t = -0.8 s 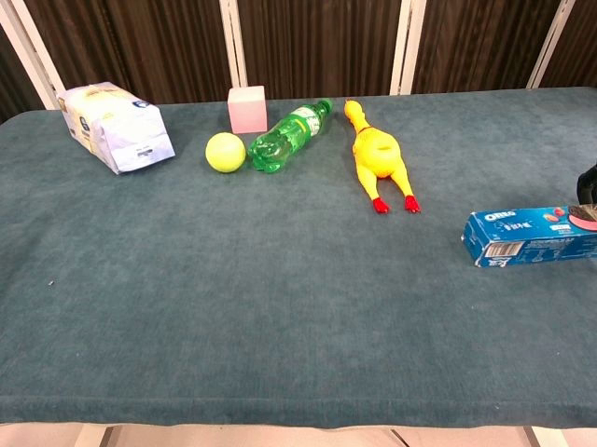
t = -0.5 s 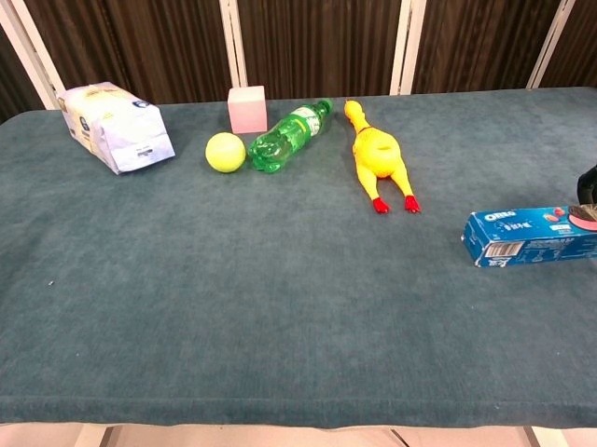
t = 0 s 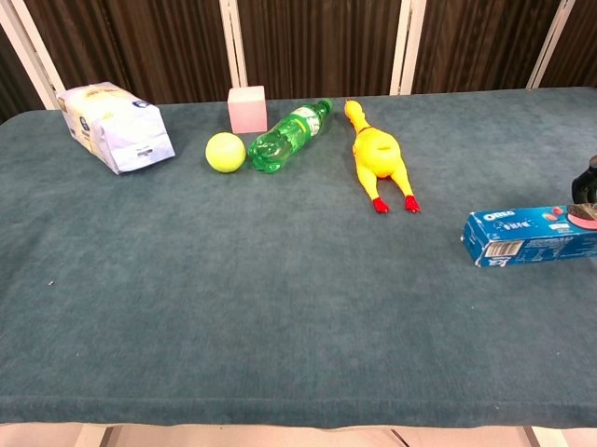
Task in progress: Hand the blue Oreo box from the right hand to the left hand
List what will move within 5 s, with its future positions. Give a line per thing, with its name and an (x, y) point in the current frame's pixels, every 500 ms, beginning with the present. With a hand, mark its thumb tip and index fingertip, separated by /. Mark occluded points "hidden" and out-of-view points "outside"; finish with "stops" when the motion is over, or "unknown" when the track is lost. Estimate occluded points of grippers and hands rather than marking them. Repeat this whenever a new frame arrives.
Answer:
blue Oreo box: (544, 234) (535, 215) (506, 187) (388, 187) (284, 212) (250, 211) (223, 212) (203, 218) (195, 224) (178, 213) (135, 199)
left robot hand: outside outside outside outside (41, 240)/(92, 126) (77, 266)/(133, 147) (113, 273)/(163, 155) (138, 268)/(180, 162) (146, 244)/(160, 198) (136, 230)/(142, 191) (105, 214)/(109, 178)
right robot hand: (595, 238)/(579, 209) (595, 223)/(570, 192) (571, 202)/(537, 169) (453, 197)/(419, 166) (352, 226)/(324, 190) (318, 229)/(295, 192) (292, 232)/(272, 194) (274, 238)/(254, 199) (265, 238)/(246, 201) (259, 220)/(226, 179) (296, 190)/(249, 119)

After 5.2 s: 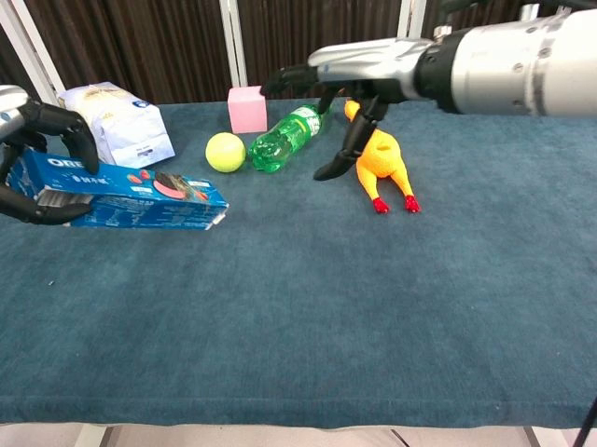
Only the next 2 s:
blue Oreo box: (116, 193) (78, 170) (68, 230) (73, 233) (75, 235)
left robot hand: (91, 208)/(94, 172) (24, 180)/(25, 146) (6, 247)/(13, 219) outside outside
right robot hand: (315, 177)/(262, 92) (502, 220)/(421, 130) (595, 242)/(544, 158) (595, 242)/(562, 156) outside

